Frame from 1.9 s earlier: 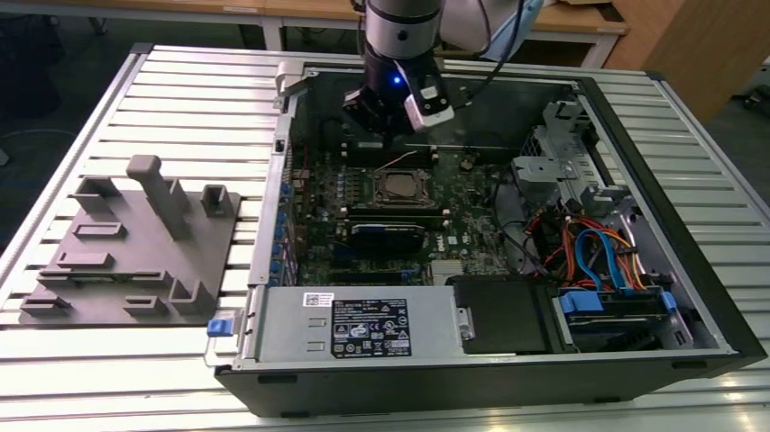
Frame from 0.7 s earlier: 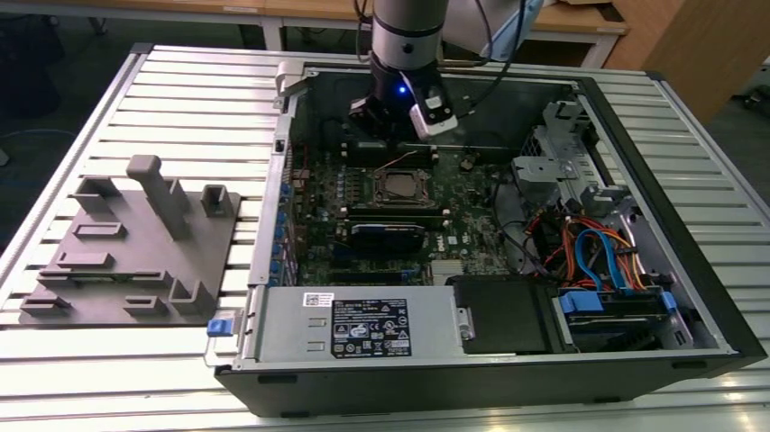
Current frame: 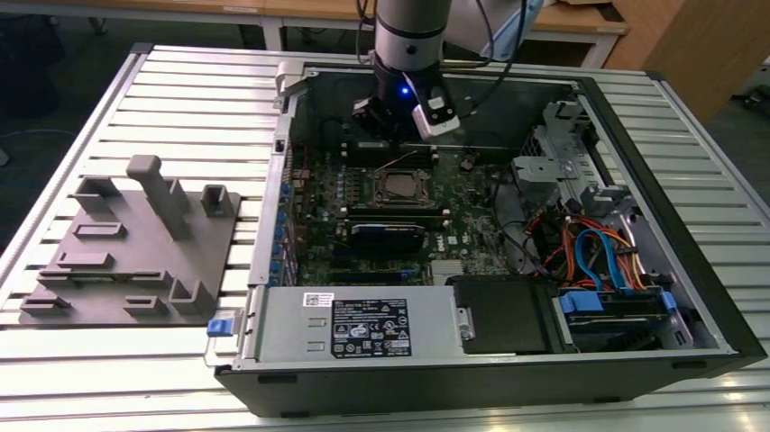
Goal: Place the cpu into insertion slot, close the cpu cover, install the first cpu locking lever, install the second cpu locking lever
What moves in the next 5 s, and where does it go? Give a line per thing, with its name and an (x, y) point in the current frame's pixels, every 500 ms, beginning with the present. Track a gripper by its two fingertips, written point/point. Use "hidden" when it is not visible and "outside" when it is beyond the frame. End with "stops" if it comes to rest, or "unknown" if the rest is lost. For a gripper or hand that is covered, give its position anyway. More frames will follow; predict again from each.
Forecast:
gripper: (392, 162)/(391, 162) (392, 162)/(391, 162) (392, 163)/(392, 163) (393, 162)/(393, 162) (395, 163)/(394, 163) (397, 163)/(397, 163) (399, 164)/(399, 164) (401, 165)/(401, 165) stops

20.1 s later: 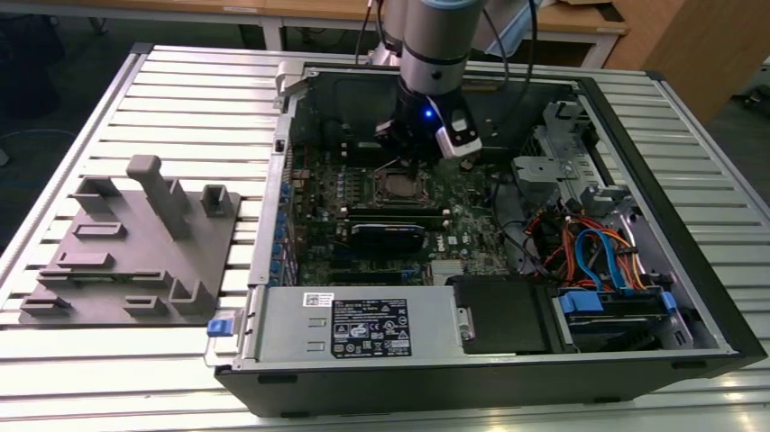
gripper: (410, 181)/(409, 181) (409, 183)/(409, 183) (404, 182)/(404, 182) (398, 181)/(397, 181) (396, 176)/(395, 176) (393, 174)/(393, 174) (392, 169)/(392, 169) stops

